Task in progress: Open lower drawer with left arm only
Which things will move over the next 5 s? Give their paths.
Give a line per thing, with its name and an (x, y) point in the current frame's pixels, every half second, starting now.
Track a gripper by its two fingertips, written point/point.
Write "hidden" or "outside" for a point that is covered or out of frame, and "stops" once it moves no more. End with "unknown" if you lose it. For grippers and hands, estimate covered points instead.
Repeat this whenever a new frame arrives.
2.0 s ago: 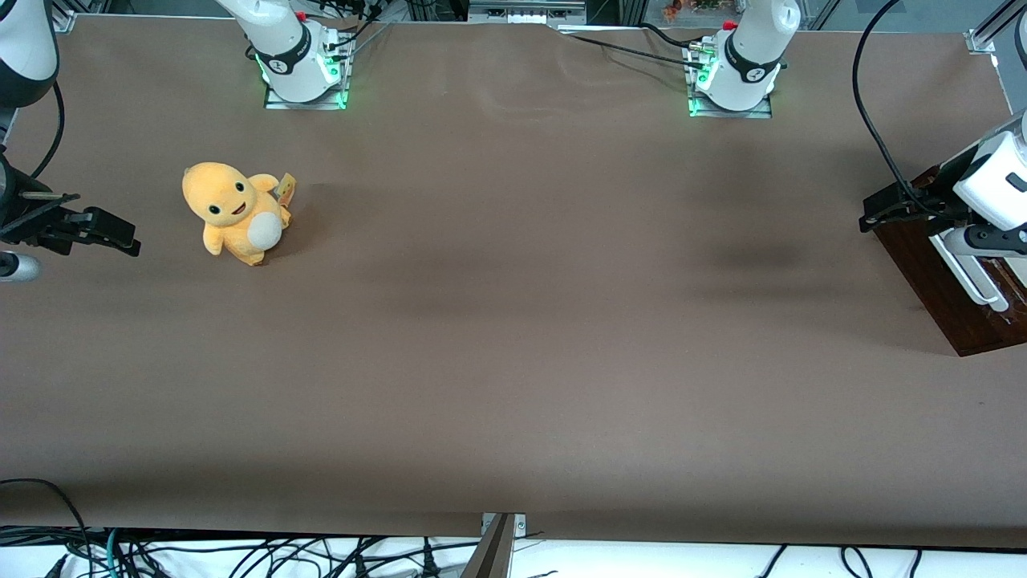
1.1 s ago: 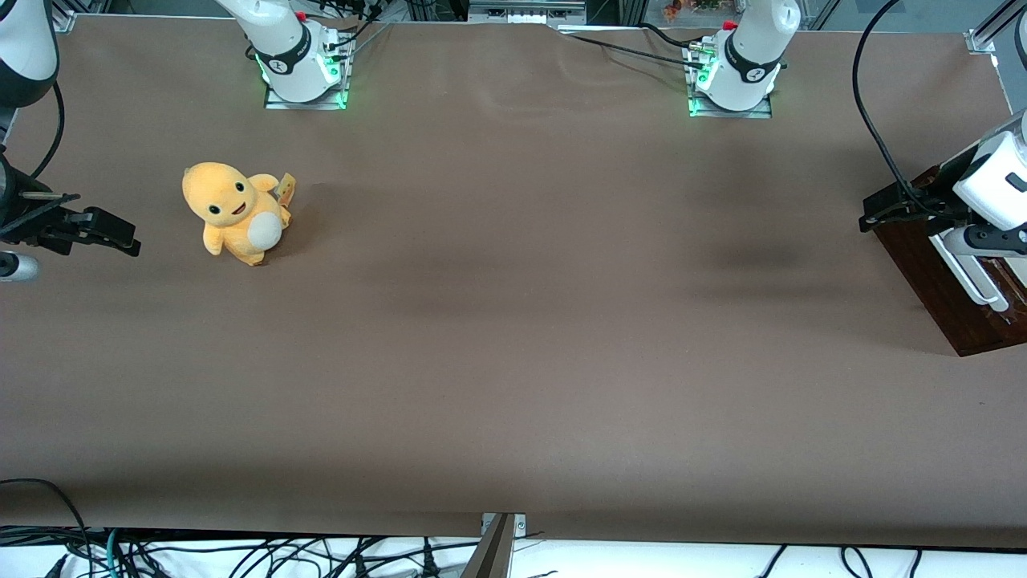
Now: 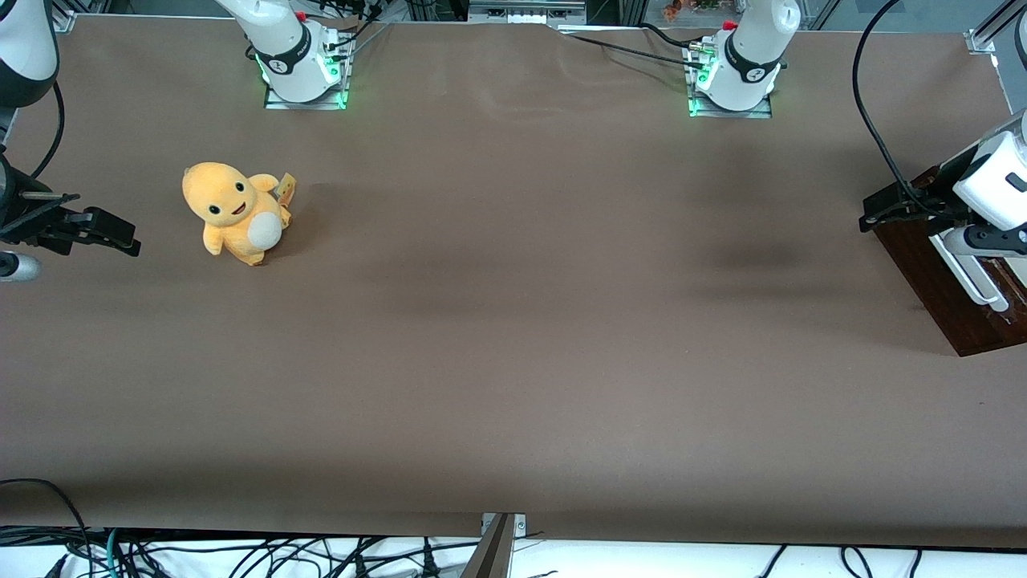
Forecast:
right gripper: (865, 206)/(862, 228) (865, 206)/(862, 228) (865, 206)/(862, 228) (871, 216)/(868, 236) (883, 228)/(882, 245) (909, 242)/(908, 257) (931, 255)/(931, 268) (936, 261)/(936, 276) (941, 266)/(941, 282) (951, 264)/(951, 280) (961, 261)/(961, 277)

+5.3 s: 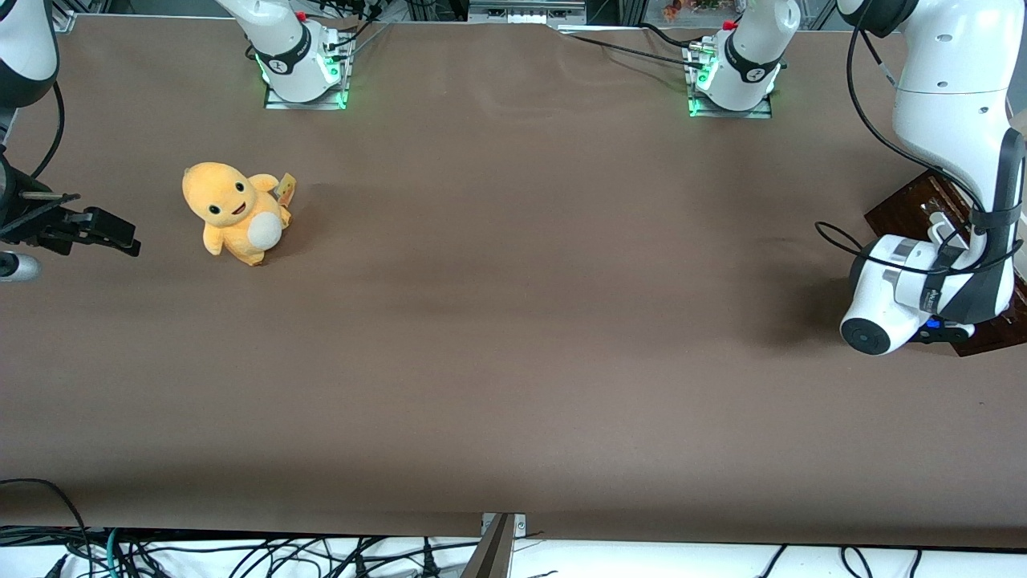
lower wooden drawer with white handle: (992, 252) (992, 252) (991, 252) (983, 256) (969, 260) (965, 262) (962, 263) stops
right gripper: (966, 260)/(966, 276) (967, 264)/(967, 275) (965, 265)/(965, 275) (957, 269)/(957, 278) (943, 273)/(943, 283) (940, 274)/(940, 284) (936, 276)/(936, 286) (931, 276)/(931, 287) (922, 277)/(922, 292) (910, 286)/(910, 303) (871, 303)/(872, 321)

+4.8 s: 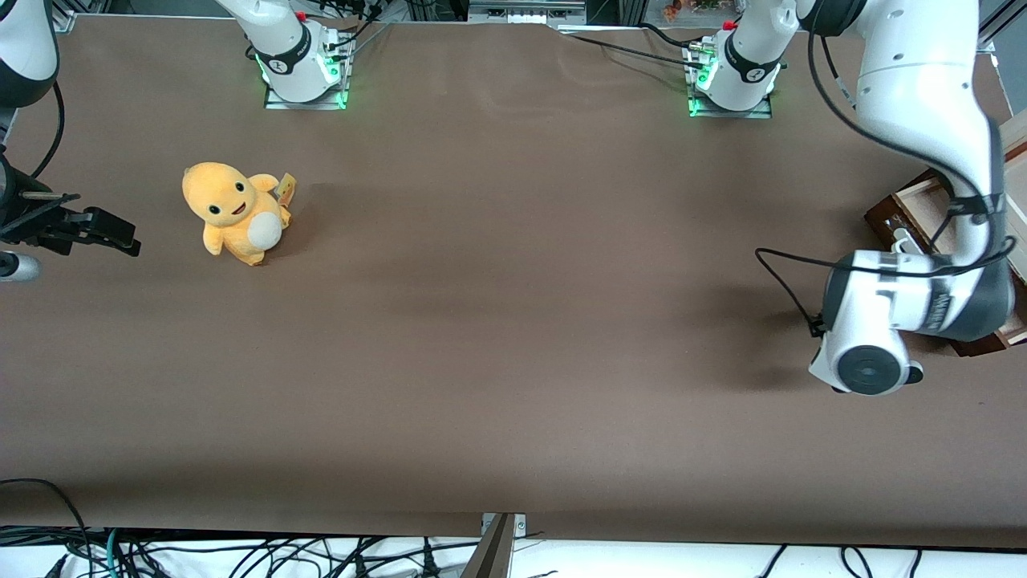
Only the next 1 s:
right gripper: (899, 300)/(899, 318) (819, 310)/(822, 327) (884, 259)/(883, 277)

